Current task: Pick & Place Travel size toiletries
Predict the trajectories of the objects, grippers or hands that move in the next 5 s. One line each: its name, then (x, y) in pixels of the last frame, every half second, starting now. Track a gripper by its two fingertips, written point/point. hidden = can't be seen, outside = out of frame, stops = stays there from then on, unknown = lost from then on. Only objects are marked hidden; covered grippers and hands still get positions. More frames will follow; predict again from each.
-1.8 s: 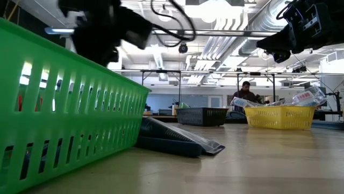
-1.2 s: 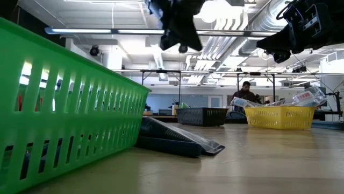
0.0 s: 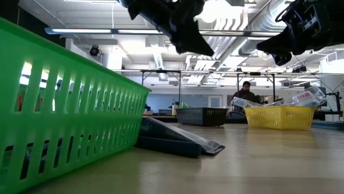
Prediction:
robot's left gripper: (211, 56)/(211, 55) (187, 54)/(187, 54) (142, 44)/(142, 44) (108, 31)/(108, 31) (88, 24)/(87, 24) (91, 38)/(91, 38) (89, 44)/(88, 44) (86, 48)/(86, 47) stops
robot's right gripper: (256, 48)/(256, 48) (255, 49)/(255, 49) (253, 45)/(253, 45) (253, 42)/(253, 42) (253, 43)/(253, 43) (252, 36)/(252, 36) (240, 31)/(240, 31) (218, 23)/(218, 23) (197, 15)/(197, 15) (189, 36)/(189, 36) (175, 77)/(175, 77)

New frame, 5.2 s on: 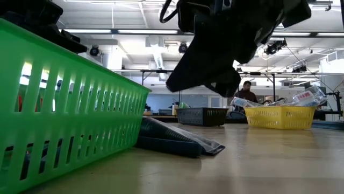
dark gray toiletry tube: (170, 135) (168, 134) (153, 129) (149, 126) stops
robot's left gripper: (86, 48)/(86, 48) (86, 49)/(86, 48) (86, 49)/(85, 49) (86, 49)/(85, 49) (85, 49)/(85, 49) (86, 49)/(85, 49) (86, 49)/(85, 49) (85, 49)/(85, 49) (87, 56)/(87, 56) stops
robot's right gripper: (170, 86)/(170, 86) (167, 127)/(167, 127) (156, 122)/(156, 122) (155, 122)/(155, 122) (148, 78)/(148, 78) (153, 73)/(153, 73) (156, 78)/(156, 78) (161, 79)/(161, 79) (158, 79)/(158, 79) (156, 71)/(156, 71) (148, 64)/(148, 64)

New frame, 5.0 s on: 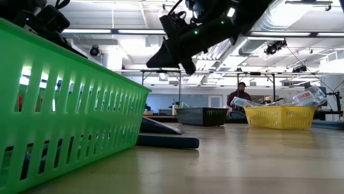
dark blue razor with clear cap: (152, 140) (152, 140) (152, 140) (152, 140) (152, 140) (152, 140) (152, 140) (152, 140) (152, 140) (151, 137) (144, 120)
robot's left gripper: (86, 58)/(86, 58) (86, 58)/(86, 58) (87, 58)/(87, 57) (87, 58)/(87, 58) (87, 58)/(87, 58) (86, 58)/(86, 58) (86, 58)/(86, 58) (86, 59)/(86, 59) (82, 66)/(82, 66) (87, 57)/(87, 57) (90, 49)/(90, 49)
robot's right gripper: (148, 64)/(148, 64) (149, 69)/(149, 69) (149, 67)/(149, 67) (150, 60)/(150, 60) (153, 20)/(153, 20) (177, 31)/(179, 36) (174, 83)/(178, 92) (168, 130)/(174, 131) (173, 141)/(178, 139) (175, 140)/(176, 139) (170, 126)/(171, 126)

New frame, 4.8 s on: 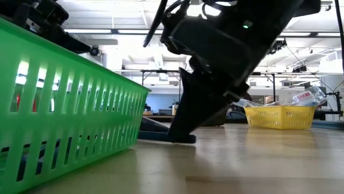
dark blue razor with clear cap: (150, 135) (134, 97) (118, 58) (102, 20) (88, 45) (82, 69) (73, 105) stops
robot's right gripper: (173, 134)/(174, 134) (167, 88)/(168, 89) (144, 34)/(145, 35) (137, 25)/(138, 27) (132, 46)/(132, 48) (139, 51)/(140, 59) (143, 47)/(144, 57) (155, 82)/(155, 83) (195, 41)/(195, 41) (218, 71)/(218, 72) (231, 72)/(231, 72)

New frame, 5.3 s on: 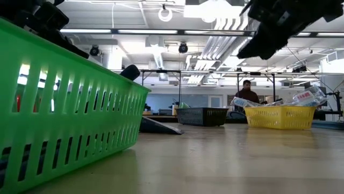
robot's left gripper: (88, 55)/(88, 55) (88, 55)/(88, 55) (88, 55)/(88, 55) (91, 47)/(91, 47) (100, 33)/(100, 33) (120, 47)/(120, 47) (128, 53)/(128, 53) (130, 58)/(127, 54) (130, 63)/(125, 56) (137, 87)/(128, 82) (136, 111)/(125, 110)
robot's right gripper: (239, 60)/(239, 60) (250, 37)/(250, 37) (258, 31)/(258, 31) stops

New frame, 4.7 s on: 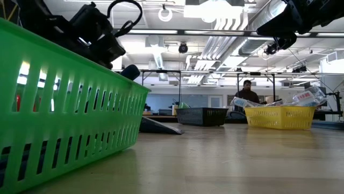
dark gray toiletry tube: (148, 125) (148, 125) (148, 125) (148, 125) (148, 125) (148, 125) (149, 125) (150, 125) (147, 113) (122, 82) hidden
robot's left gripper: (135, 100)/(124, 97) (138, 117)/(128, 117) (139, 121)/(129, 121) (142, 119)/(134, 118) (142, 121)/(134, 121) (145, 127)/(138, 128) (144, 127)/(139, 127) (143, 128)/(139, 128) (144, 124)/(142, 124) (127, 87)/(122, 84) (86, 52)/(77, 42)

